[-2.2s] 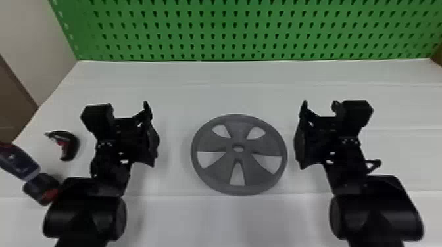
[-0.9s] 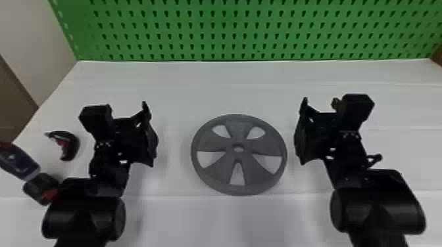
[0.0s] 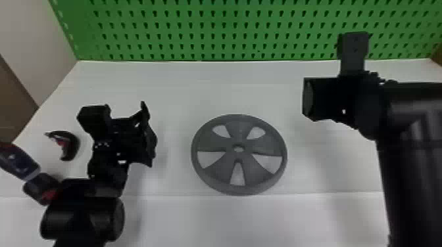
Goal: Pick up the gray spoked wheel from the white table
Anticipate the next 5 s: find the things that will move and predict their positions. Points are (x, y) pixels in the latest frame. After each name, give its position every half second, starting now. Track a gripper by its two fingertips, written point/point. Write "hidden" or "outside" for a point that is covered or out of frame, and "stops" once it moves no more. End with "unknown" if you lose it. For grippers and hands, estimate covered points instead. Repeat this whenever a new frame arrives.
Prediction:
right gripper: (310, 89)/(340, 90) (313, 97)/(342, 99) (308, 119)/(335, 121) (309, 135)/(335, 136) (310, 142)/(337, 143) (309, 146)/(336, 146) (290, 150)/(315, 148) (279, 151)/(303, 149) (277, 152)/(301, 150) (275, 151)/(301, 150) (272, 148)/(301, 148)

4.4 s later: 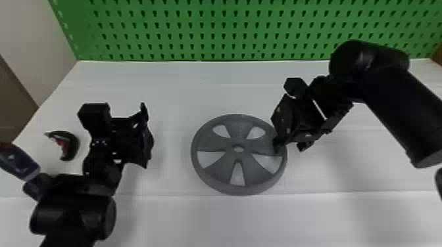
right gripper: (276, 152)/(301, 150) (272, 149)/(301, 148) (270, 147)/(301, 149) (270, 148)/(302, 153) (271, 150)/(303, 158) (271, 155)/(303, 164) (271, 161)/(299, 171) (268, 163)/(296, 172) (269, 163)/(295, 171) (272, 163)/(293, 170) (276, 163)/(290, 168)

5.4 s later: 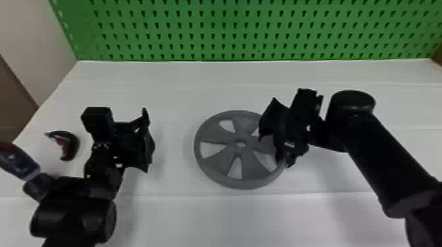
gray spoked wheel: (241, 148) (240, 147) (242, 132) (254, 124) (256, 120) (257, 103) (256, 89) (256, 75) (258, 61) (254, 66) (250, 72)
left gripper: (108, 109)/(144, 108) (108, 109)/(144, 108) (108, 109)/(144, 108) (108, 109)/(144, 108) (108, 108)/(144, 107) (107, 108)/(143, 106) (104, 107)/(140, 105) (102, 106)/(138, 104) (103, 104)/(139, 102) (104, 97)/(141, 94) (106, 89)/(143, 87)
right gripper: (279, 164)/(287, 167) (279, 162)/(287, 165) (282, 148)/(290, 152) (296, 138)/(303, 142) (297, 136)/(304, 140) (295, 122)/(302, 125) (294, 107)/(302, 109) (297, 89)/(305, 91) (303, 71)/(311, 73) (301, 74)/(310, 75) (300, 77)/(309, 77)

